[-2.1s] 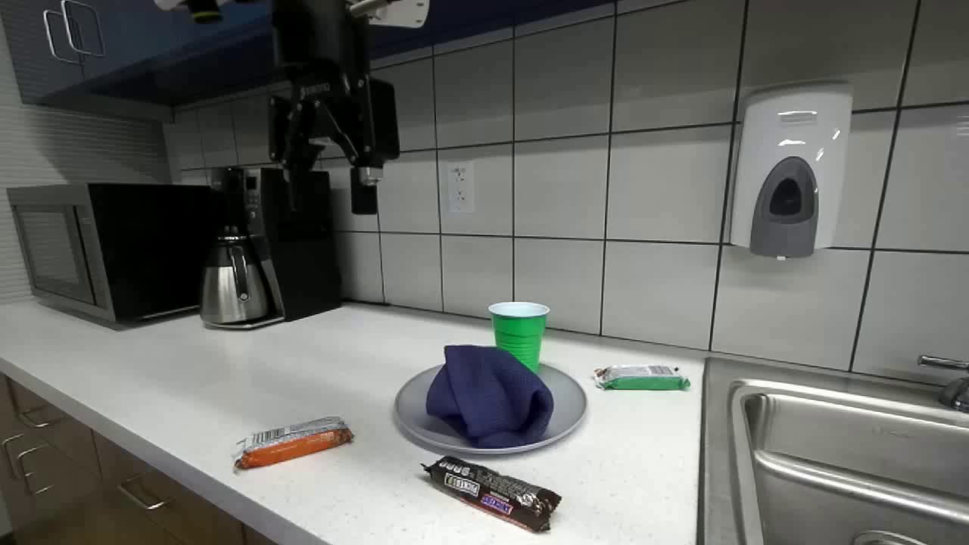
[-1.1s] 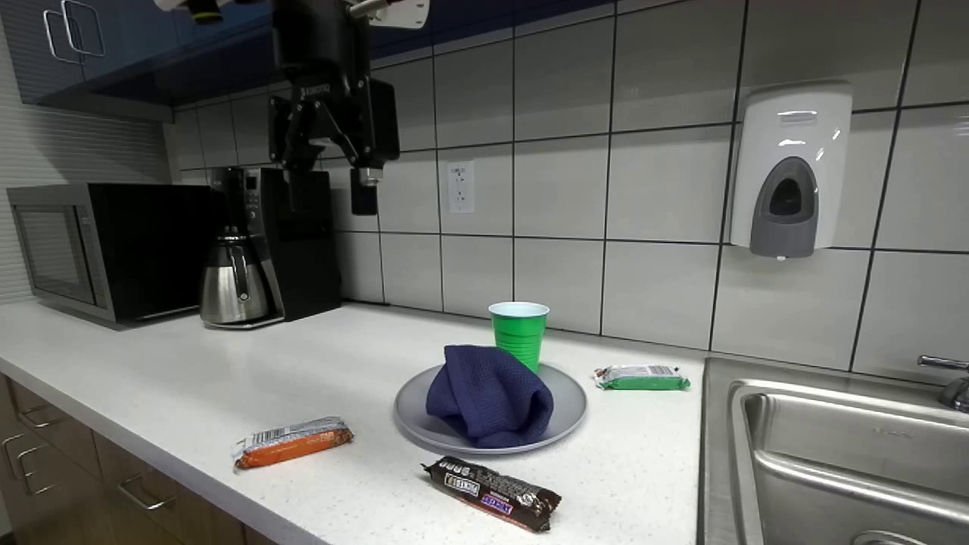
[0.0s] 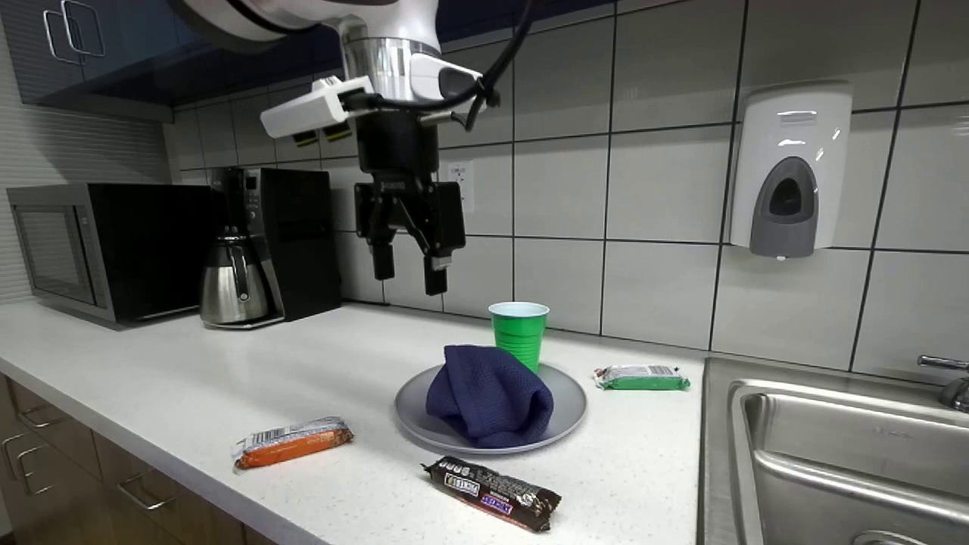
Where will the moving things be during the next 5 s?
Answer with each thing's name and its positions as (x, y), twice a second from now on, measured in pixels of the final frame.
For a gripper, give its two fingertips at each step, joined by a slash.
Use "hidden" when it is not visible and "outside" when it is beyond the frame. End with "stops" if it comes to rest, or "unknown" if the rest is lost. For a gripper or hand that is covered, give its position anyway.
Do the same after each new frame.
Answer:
dark blue cloth: (489, 397) (489, 397) (489, 397) (489, 397) (489, 398) (490, 404) (488, 406) (480, 401) (472, 397) (462, 381) (449, 343)
gripper: (438, 291)/(386, 279) (461, 321)/(419, 306) (466, 337)/(432, 320) (474, 350)/(444, 330) (486, 375)/(454, 354) (497, 406)/(463, 384) (493, 415)/(465, 397) (486, 410)/(477, 404) (475, 407)/(470, 404) (452, 368)/(446, 366) (441, 318)/(435, 317)

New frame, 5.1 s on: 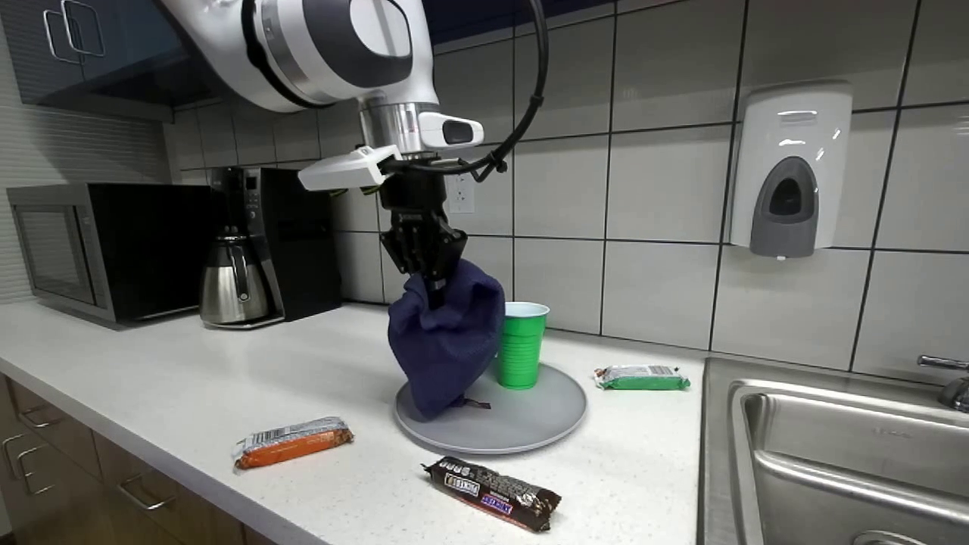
dark blue cloth: (445, 333) (430, 295) (400, 275) (358, 276) (332, 303) (319, 334) (321, 350) (325, 362) stops
gripper: (437, 307)/(430, 306) (421, 266)/(415, 266) (393, 242)/(387, 242) (349, 245)/(343, 245) (323, 273)/(317, 272) (310, 311)/(304, 310) (314, 332)/(308, 332) (326, 337)/(301, 334) (340, 318)/(295, 313) (366, 296)/(322, 291) (400, 288)/(355, 284)

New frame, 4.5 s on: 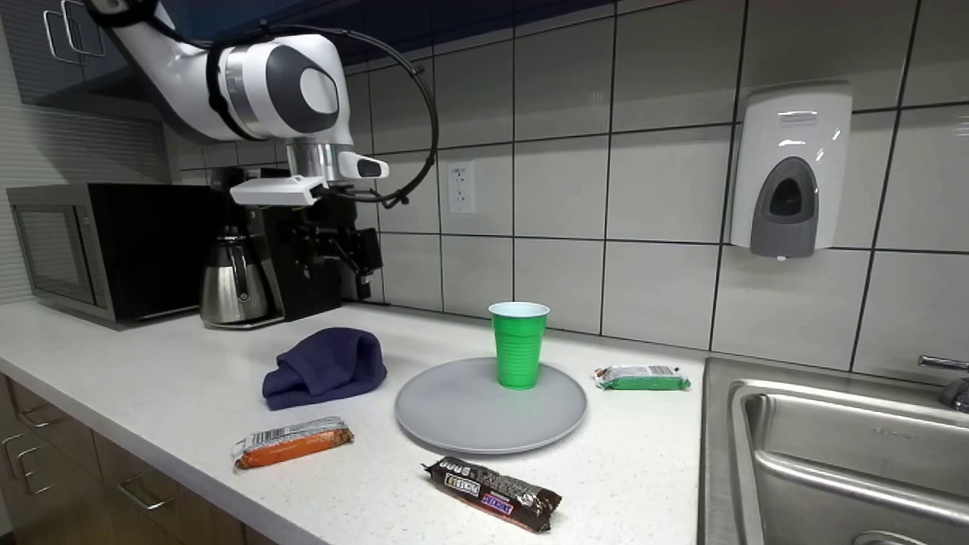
green plastic cup: (518, 344) (518, 344) (518, 344) (518, 344) (518, 344) (518, 344) (518, 344) (519, 344) (521, 341) (509, 324) (496, 310)
gripper: (364, 297)/(320, 292) (398, 288)/(352, 284) (439, 285)/(390, 282) (476, 290)/(427, 287) (504, 293)/(456, 290) (515, 311)/(467, 307) (512, 324)/(475, 321) (501, 329)/(493, 328) (503, 325)/(500, 325) (499, 306)/(496, 306) (478, 295)/(476, 295)

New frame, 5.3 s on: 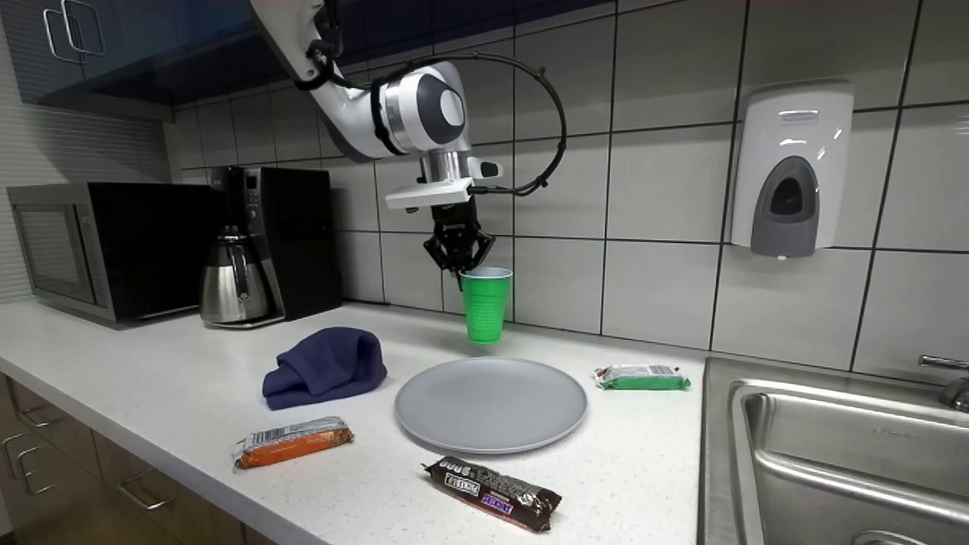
gripper: (468, 292)/(466, 292) (469, 302)/(467, 302) (471, 307)/(469, 308) (480, 308)/(465, 310) (491, 302)/(453, 305) (490, 284)/(447, 287) (495, 267)/(452, 267) (496, 259)/(451, 258) (494, 260)/(448, 258) (503, 263)/(459, 261) (538, 276)/(497, 273)

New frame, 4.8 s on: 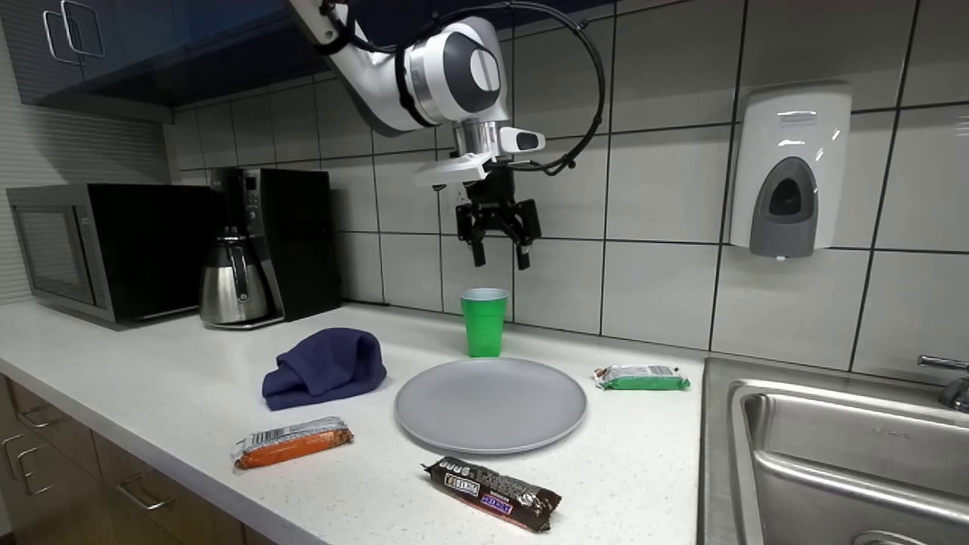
gripper: (525, 269)/(483, 267) (554, 290)/(517, 287) (589, 302)/(554, 296) (620, 307)/(586, 300) (620, 308)/(587, 300) (620, 308)/(587, 300) (620, 314)/(588, 306) (626, 331)/(597, 318) (635, 346)/(609, 329) (641, 363)/(616, 345) (642, 377)/(618, 357)

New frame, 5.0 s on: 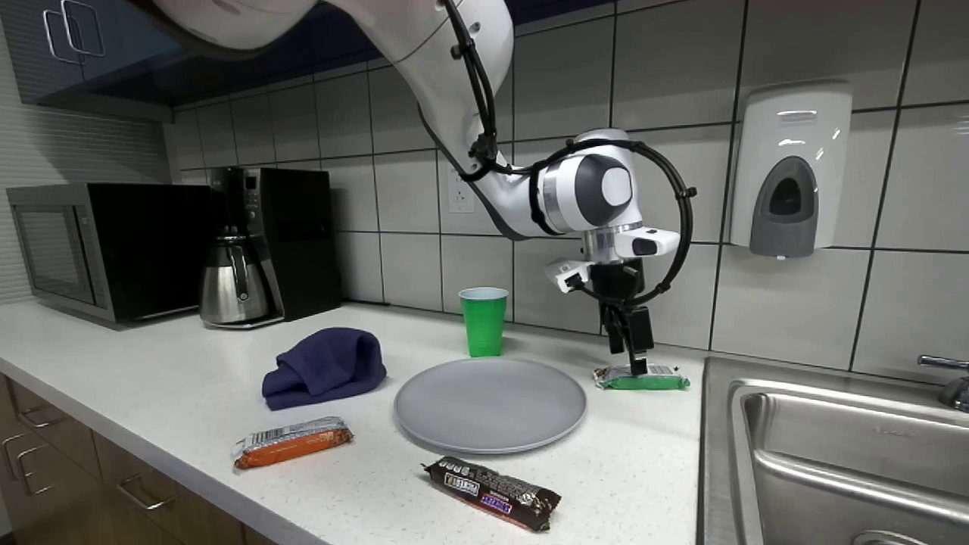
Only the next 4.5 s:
green and white snack bar: (640, 378) (641, 378) (644, 375) (632, 355) (621, 334) (595, 325) (565, 341) (546, 365) (542, 375) (535, 376)
gripper: (642, 377)/(618, 357) (641, 385)/(624, 370) (645, 385)/(635, 376) (653, 366)/(642, 358) (635, 338)/(623, 331) (598, 330)/(585, 324) (568, 347)/(555, 341) (552, 369)/(537, 363) (549, 382)/(533, 377) (543, 382)/(527, 376)

